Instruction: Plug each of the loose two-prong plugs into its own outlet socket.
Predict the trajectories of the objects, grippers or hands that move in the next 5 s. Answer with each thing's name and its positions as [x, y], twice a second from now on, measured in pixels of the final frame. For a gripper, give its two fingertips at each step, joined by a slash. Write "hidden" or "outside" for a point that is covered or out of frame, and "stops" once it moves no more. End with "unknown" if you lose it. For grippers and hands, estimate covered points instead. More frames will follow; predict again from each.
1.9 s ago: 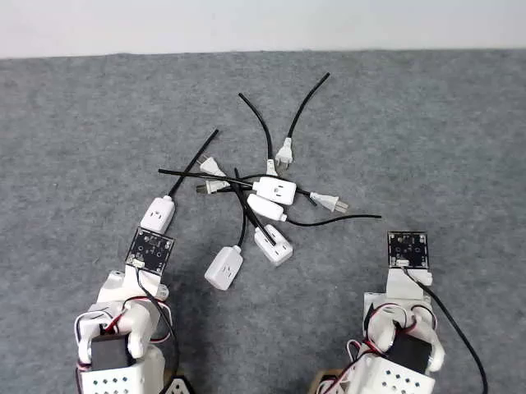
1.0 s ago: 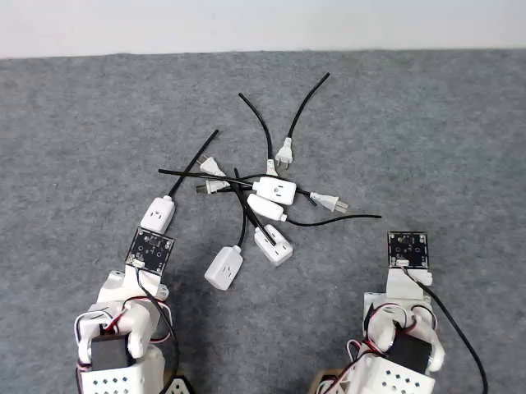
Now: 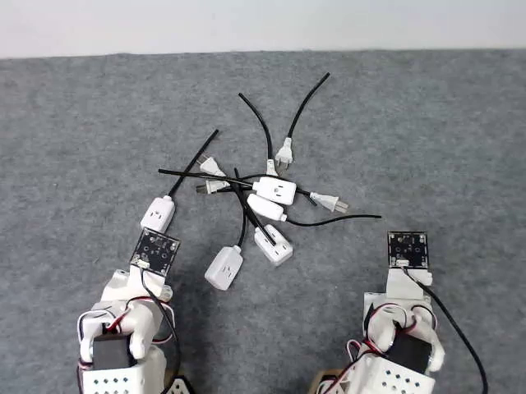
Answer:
white outlet socket with black cord: [226, 259] [226, 259] [226, 259] [226, 259] [225, 251] [224, 249] [222, 249] [221, 250] [219, 250] [219, 253] [218, 256]
left gripper: [155, 271]/[160, 273] [156, 245]/[164, 246] [166, 227]/[199, 228] [207, 250]/[247, 259] [214, 254]/[253, 269] [211, 254]/[248, 273] [208, 254]/[242, 273] [205, 254]/[236, 272] [201, 254]/[229, 272] [201, 261]/[233, 270] [201, 266]/[234, 270]

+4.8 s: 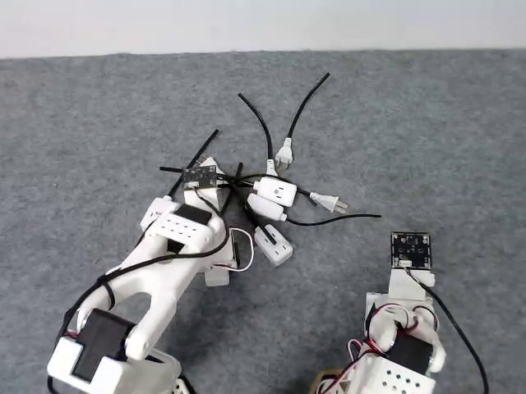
white two-prong plug with black cord: [292, 136] [292, 136] [292, 136] [292, 136] [292, 136] [292, 136] [292, 136] [292, 138] [291, 144] [325, 149] [380, 157]
white two-prong plug with black cord: [268, 154] [268, 154] [268, 154] [268, 154] [268, 154] [268, 154] [268, 154] [269, 155] [271, 159] [273, 163] [275, 166]
left gripper: [201, 265]/[235, 268] [200, 266]/[232, 273] [198, 268]/[229, 277] [196, 270]/[231, 280] [196, 268]/[244, 279] [163, 251]/[209, 253] [154, 248]/[197, 252] stops
right gripper: [395, 289]/[390, 289] [389, 274]/[383, 274] [383, 259]/[376, 259] [377, 252]/[370, 254] [377, 229]/[362, 229] [340, 165]/[319, 163] [314, 141]/[293, 140] [301, 145]/[281, 145] [297, 151]/[282, 152] [328, 154]/[318, 155] [381, 159]/[374, 157]

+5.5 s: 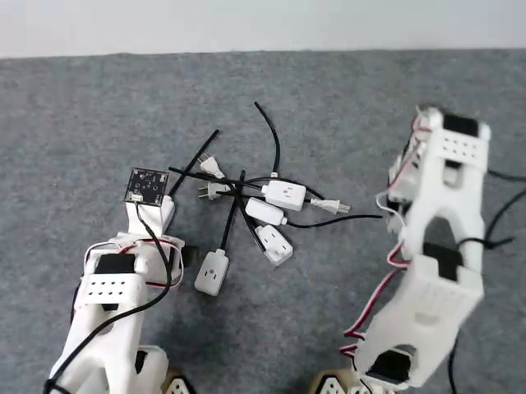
white two-prong plug with black cord: [402, 204] [410, 237] [409, 244] [408, 245] [406, 245] [404, 245] hidden hidden hidden hidden [360, 245]
left gripper: [154, 248]/[197, 252] [154, 248]/[197, 252] [154, 248]/[197, 252] [155, 248]/[199, 252] [158, 250]/[194, 255] [163, 255]/[186, 265] [168, 261]/[189, 275] [174, 268]/[193, 286] [182, 272]/[204, 291] [193, 273]/[220, 293] [203, 274]/[236, 294]
right gripper: [401, 206]/[394, 204] [412, 240]/[406, 239] [411, 248]/[405, 246] [409, 250]/[402, 248] [407, 249]/[400, 248] [386, 251]/[380, 250] [342, 256]/[336, 257] [297, 261]/[291, 265] [295, 262]/[290, 265] [323, 259]/[317, 261] [351, 256]/[344, 258]

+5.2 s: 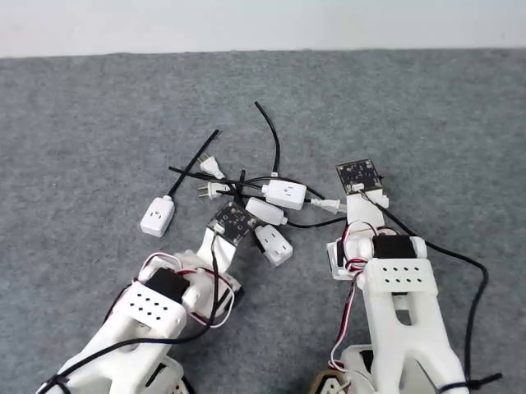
white outlet socket with black cord: [215, 263] [215, 263] [213, 263] [213, 263] [213, 263] [219, 263] [224, 263] [224, 263] [215, 263] [191, 255] [184, 252]
left gripper: [207, 274]/[242, 295] [202, 272]/[232, 290] [193, 270]/[216, 283] [197, 269]/[225, 284] [198, 266]/[233, 278] [202, 268]/[236, 280] [209, 263]/[243, 276] [210, 271]/[247, 290] [201, 268]/[231, 281] [173, 263]/[195, 277] [163, 260]/[187, 270]

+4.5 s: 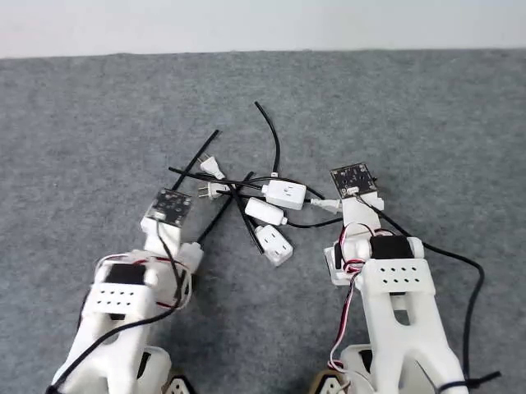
white outlet socket with black cord: [191, 255] [184, 252] [185, 252] [191, 254] [217, 259] [230, 258] [226, 256] [226, 258] [228, 262] stops
white two-prong plug with black cord: [358, 248] [358, 248] [358, 248] [358, 248] [358, 248] [358, 248] [358, 248] [358, 248] [358, 248] [321, 254] [272, 251]
left gripper: [173, 263]/[195, 277] [163, 260]/[187, 270] [164, 261]/[193, 276] [172, 262]/[200, 281] [201, 266]/[227, 279] [215, 268]/[246, 274] [211, 267]/[242, 272] [211, 266]/[241, 274] [211, 267]/[243, 276] [170, 258]/[192, 265] [175, 264]/[193, 282]
right gripper: [359, 258]/[353, 259] [359, 258]/[353, 259] [359, 258]/[353, 259] [359, 258]/[353, 259] [359, 258]/[353, 259] [359, 258]/[353, 259] [359, 258]/[353, 259] [359, 258]/[353, 259] [359, 258]/[353, 259] [323, 258]/[316, 261] [275, 260]/[268, 264]

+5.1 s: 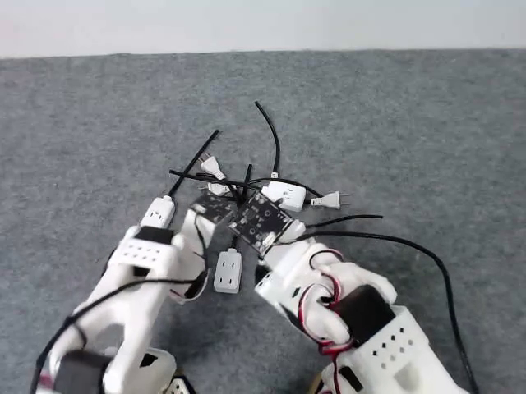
white two-prong plug with black cord: [263, 250] [239, 228] [233, 230] [234, 235] [235, 236] [236, 240] [254, 228] [238, 235] [239, 242] [236, 245] [237, 246]
left gripper: [179, 267]/[198, 287] [165, 263]/[182, 278] [140, 260]/[161, 260] [144, 264]/[165, 265] [153, 264]/[172, 271] [168, 261]/[182, 278] [164, 256]/[177, 273] [176, 266]/[188, 285] [158, 260]/[174, 271] [145, 259]/[164, 264] [145, 259]/[164, 264]
right gripper: [265, 260]/[259, 265] [242, 232]/[233, 236] [234, 233]/[226, 237] [236, 240]/[228, 244] [237, 242]/[229, 247] [238, 251]/[231, 256] [257, 236]/[250, 240] [240, 241]/[232, 245] [240, 245]/[232, 250] [236, 247]/[229, 252] [237, 249]/[230, 253]

